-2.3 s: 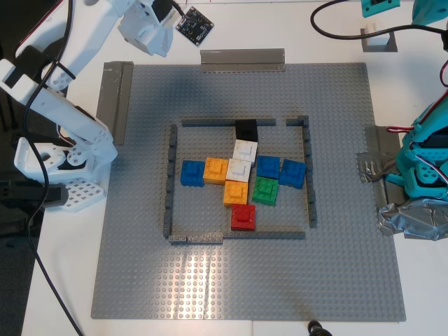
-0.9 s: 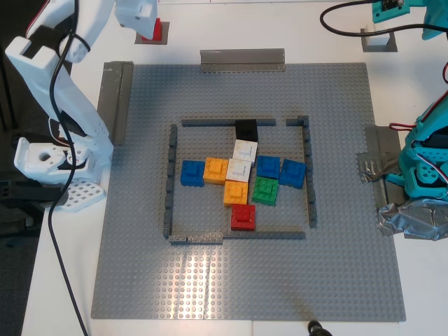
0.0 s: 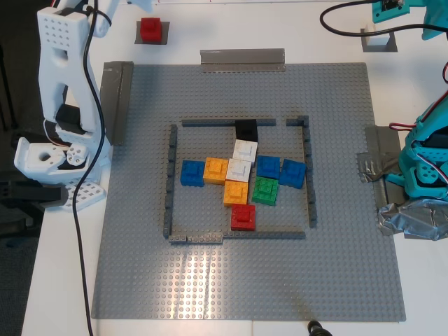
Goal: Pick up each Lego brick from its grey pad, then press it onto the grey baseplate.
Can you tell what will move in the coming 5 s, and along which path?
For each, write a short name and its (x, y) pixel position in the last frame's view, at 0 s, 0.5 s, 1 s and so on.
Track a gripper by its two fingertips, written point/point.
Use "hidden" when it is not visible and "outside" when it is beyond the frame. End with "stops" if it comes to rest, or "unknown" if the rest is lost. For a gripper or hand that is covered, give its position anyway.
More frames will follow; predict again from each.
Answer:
red Lego brick: (150, 29) (150, 29) (150, 29) (151, 29) (151, 29) (151, 28) (149, 19) (146, 15) (156, 58) (180, 99) (197, 125)
robot's left gripper: (422, 38)/(422, 38) (422, 38)/(422, 38) (418, 38)/(418, 38) (407, 38)/(407, 38) (395, 24)/(395, 24) (383, 14)/(383, 12) (379, 14)/(378, 7) (378, 11)/outside (376, 26)/(374, 11) (375, 28)/(373, 14) (375, 29)/(373, 15)
robot's right gripper: (151, 14)/(151, 13) (148, 27)/(149, 14) (149, 33)/(152, 20) (155, 33)/(157, 21) (155, 33)/(157, 20) (151, 33)/(152, 27) (151, 27)/(152, 22) (145, 15)/(147, 9) (152, 54)/(158, 49) (169, 99)/(176, 97) (191, 122)/(198, 122)

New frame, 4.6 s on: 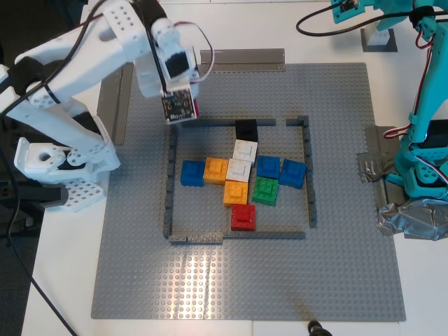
red Lego brick: (186, 106) (200, 130) (211, 141) (217, 146) (218, 147) (218, 149) (219, 150) (217, 150) (215, 150) stops
white Lego brick: (377, 34) (377, 34) (377, 34) (378, 36) (378, 36) (379, 36) (383, 27) (374, 16) (353, 61) (330, 121) (312, 163)
robot's left gripper: (375, 28)/(373, 14) (375, 29)/(373, 15) (376, 35)/(374, 21) (376, 35)/(375, 28) (376, 35)/(375, 29) (376, 35)/(375, 30) (382, 27)/(381, 22) (380, 7)/(379, 1) (346, 50)/(342, 44) (326, 121)/(320, 116) (322, 164)/(315, 162)
robot's right gripper: (177, 103)/(184, 102) (194, 127)/(201, 128) (205, 138)/(213, 138) (209, 144)/(217, 145) (210, 146)/(217, 147) (211, 149)/(218, 150) (211, 150)/(218, 150) (206, 150)/(221, 151) (203, 132)/(204, 131) (175, 104)/(175, 104) (147, 91)/(147, 91)

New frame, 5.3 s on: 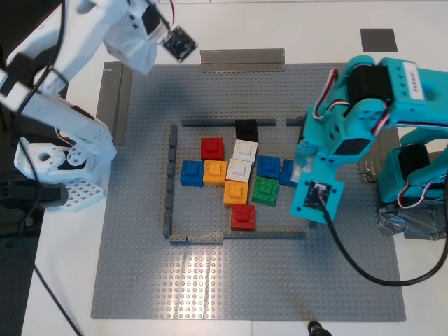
white Lego brick: (305, 171) (301, 184) (294, 189) (294, 192) (298, 196) stops
robot's left gripper: (310, 173)/(303, 171) (303, 187)/(296, 186) (297, 192)/(290, 191) (295, 191)/(287, 190) (297, 196)/(290, 195) (296, 201)/(289, 200) stops
robot's right gripper: (147, 75)/(147, 75) (163, 45)/(163, 45) (160, 44)/(160, 44) (162, 51)/(163, 50) (157, 55)/(157, 54) (153, 57)/(154, 57) (152, 61)/(152, 61) (151, 56)/(152, 55) (151, 55)/(152, 55) (153, 56)/(153, 56) (152, 59)/(152, 59)

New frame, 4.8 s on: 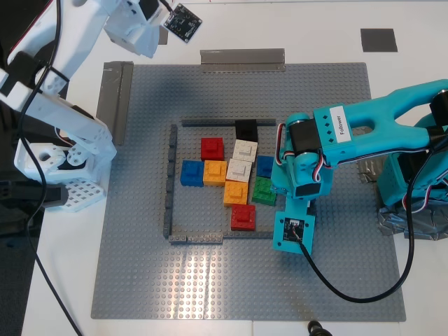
robot's left gripper: (296, 204)/(289, 203) (292, 205)/(285, 204) (293, 204)/(286, 203) (293, 204)/(286, 203) (292, 204)/(285, 203) (290, 201)/(281, 199) (292, 199)/(283, 197) (292, 202)/(283, 200) (294, 202)/(285, 201) (295, 199)/(275, 195) (273, 148)/(260, 142)
robot's right gripper: (153, 57)/(153, 57) (152, 60)/(152, 60) (147, 62)/(147, 62) (143, 67)/(143, 67) (145, 69)/(145, 68) stops

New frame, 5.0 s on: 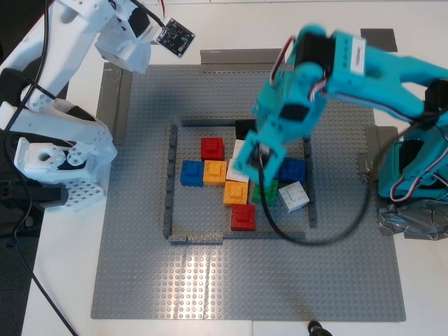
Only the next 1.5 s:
robot's left gripper: (273, 148)/(260, 142) (317, 46)/(317, 46) (405, 21)/(405, 21) (417, 38)/(417, 38)
robot's right gripper: (145, 72)/(145, 72) (143, 71)/(144, 71) (151, 62)/(151, 62) (158, 55)/(158, 55)

